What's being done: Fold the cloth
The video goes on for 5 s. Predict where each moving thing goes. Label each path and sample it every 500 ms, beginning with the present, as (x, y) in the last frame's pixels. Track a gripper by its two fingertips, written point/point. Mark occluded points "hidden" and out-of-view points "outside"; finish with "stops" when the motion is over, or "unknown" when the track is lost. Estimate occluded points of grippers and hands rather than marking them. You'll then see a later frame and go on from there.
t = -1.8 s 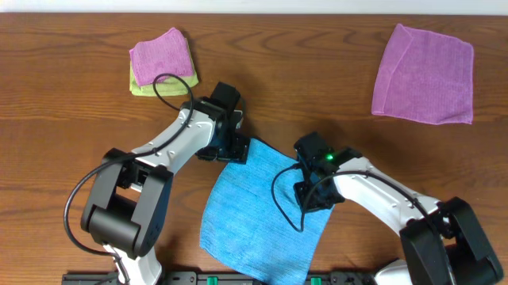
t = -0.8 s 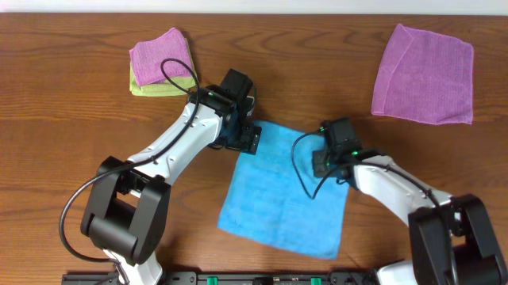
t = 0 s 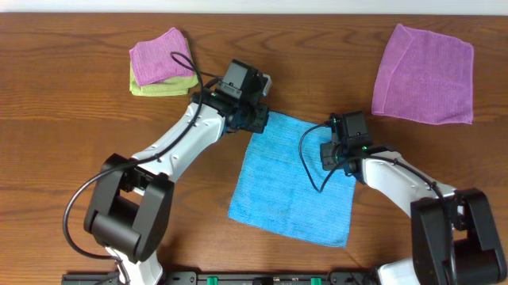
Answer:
blue cloth: (295, 178) (295, 178) (294, 177) (286, 173) (284, 172) (284, 172) (285, 171) (283, 161) (280, 148) stops
robot's left gripper: (263, 119)/(264, 119) (275, 137)/(276, 137) (265, 126)/(266, 126) (230, 111)/(231, 111) (227, 98)/(227, 98) (259, 106)/(259, 106) (261, 119)/(262, 120) (253, 113)/(254, 114) (238, 101)/(238, 101) (213, 98)/(244, 103) (192, 100)/(228, 108)
robot's right gripper: (333, 154)/(333, 154) (333, 156)/(334, 156) (332, 155)/(332, 155) (313, 144)/(313, 144) (304, 142)/(304, 142) (326, 135)/(326, 135) (337, 145)/(337, 145) (330, 125)/(330, 125) (321, 110)/(321, 110) (304, 114)/(329, 116) (312, 130)/(348, 132)

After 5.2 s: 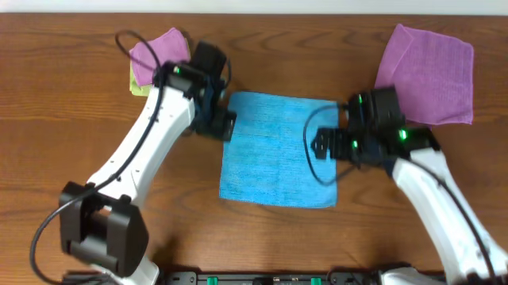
robot's left gripper: (189, 125)/(226, 135) (200, 185)/(233, 187) (209, 191)/(239, 183) (220, 194)/(247, 182) (224, 199)/(246, 191) (221, 195)/(235, 189) (226, 190)/(237, 186) (228, 197)/(237, 193) (227, 207)/(237, 204) (223, 211)/(236, 207) (218, 206)/(232, 202)
robot's right gripper: (312, 145)/(348, 149) (305, 190)/(335, 201) (310, 185)/(338, 201) stops

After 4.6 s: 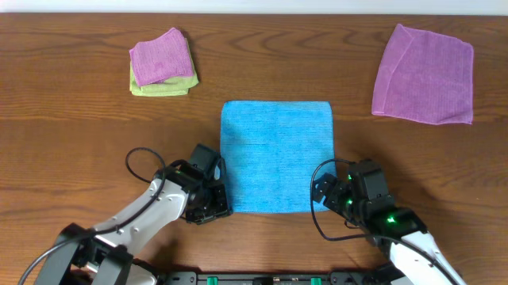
robot's left gripper: (219, 216)/(231, 212) (218, 202)/(232, 199) (218, 203)/(230, 200) (225, 203)/(232, 202) (229, 206)/(230, 206) (229, 215)/(230, 215) (229, 215)/(230, 215) (229, 217)/(229, 217) (222, 216)/(223, 216) (212, 231)/(226, 227) (220, 228)/(235, 224)
robot's right gripper: (313, 185)/(341, 201) (313, 185)/(341, 201) (313, 185)/(341, 201) (313, 185)/(341, 201) (313, 186)/(342, 203) (332, 207)/(333, 207) (331, 204)/(342, 212) (339, 207)/(339, 207) (332, 192)/(332, 192) stops

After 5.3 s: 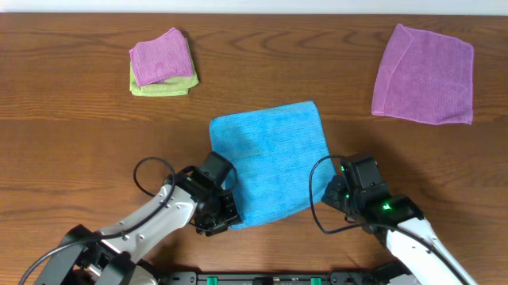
blue cloth: (273, 164) (273, 164) (273, 164) (271, 163) (268, 161) (266, 156) (265, 146) (264, 141) (264, 139) (264, 135) (266, 134)
robot's left gripper: (228, 228)/(242, 222) (229, 228)/(241, 222) (231, 224)/(234, 222) (237, 219)/(237, 219) (224, 219)/(225, 218) (224, 205)/(224, 205) (218, 184)/(218, 184) (217, 161)/(217, 160) (217, 151)/(217, 151) (212, 139)/(212, 138) (217, 139)/(218, 138)
robot's right gripper: (332, 192)/(332, 192) (331, 188)/(331, 188) (331, 188)/(331, 188) (331, 188)/(331, 188) (324, 180)/(324, 180) (312, 173)/(312, 173) (311, 154)/(311, 154) (309, 140)/(309, 140) (307, 126)/(307, 126) (306, 116)/(306, 116) (313, 115)/(313, 115)

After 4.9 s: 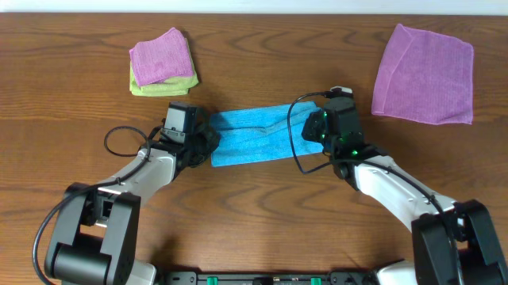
blue cloth: (266, 134) (266, 134) (266, 134) (266, 134) (267, 134) (267, 134) (267, 133) (270, 132) (277, 132) (281, 131) (283, 131)
robot's left gripper: (217, 140)/(217, 139) (215, 137)/(218, 134) (203, 137)/(223, 115) (212, 127)/(232, 105) (230, 136)/(250, 115) (243, 142)/(246, 138) (242, 142)/(242, 141) (242, 142)/(242, 142) (242, 142)/(243, 142) (242, 142)/(248, 135) (250, 133)/(259, 123)
robot's right gripper: (313, 115)/(313, 115) (312, 114)/(312, 114) (299, 110)/(325, 115) (289, 103)/(322, 109) (309, 125)/(342, 126) (295, 132)/(324, 130) (297, 136)/(318, 134) (295, 134)/(322, 132) (304, 131)/(334, 129) (304, 129)/(337, 128) (307, 125)/(341, 124)

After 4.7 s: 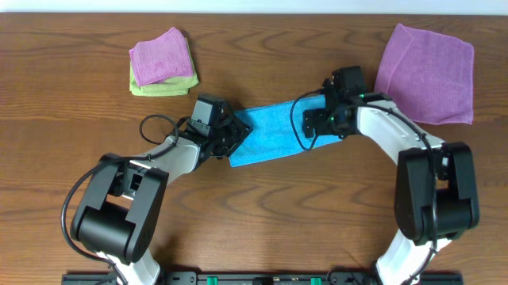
blue cloth: (283, 131) (283, 131) (283, 131) (283, 131) (282, 132) (276, 132) (270, 133) (264, 134) (258, 135) (255, 136) (254, 136)
robot's left gripper: (243, 139)/(252, 129) (254, 134)/(261, 127) (258, 138)/(258, 138) (258, 138)/(258, 138) (258, 138)/(258, 138) (258, 138)/(258, 138) (258, 137)/(262, 133) (244, 114)/(245, 113) (192, 115)/(193, 113) (184, 126)/(186, 125) (184, 132)/(186, 130)
robot's right gripper: (304, 128)/(336, 126) (310, 122)/(344, 119) (313, 125)/(346, 123) (313, 125)/(323, 125) (320, 129)/(320, 129) (308, 124)/(308, 124) (286, 126)/(286, 126) (276, 131)/(276, 131) (268, 130)/(268, 130) (254, 134)/(254, 134) (223, 138)/(258, 133)

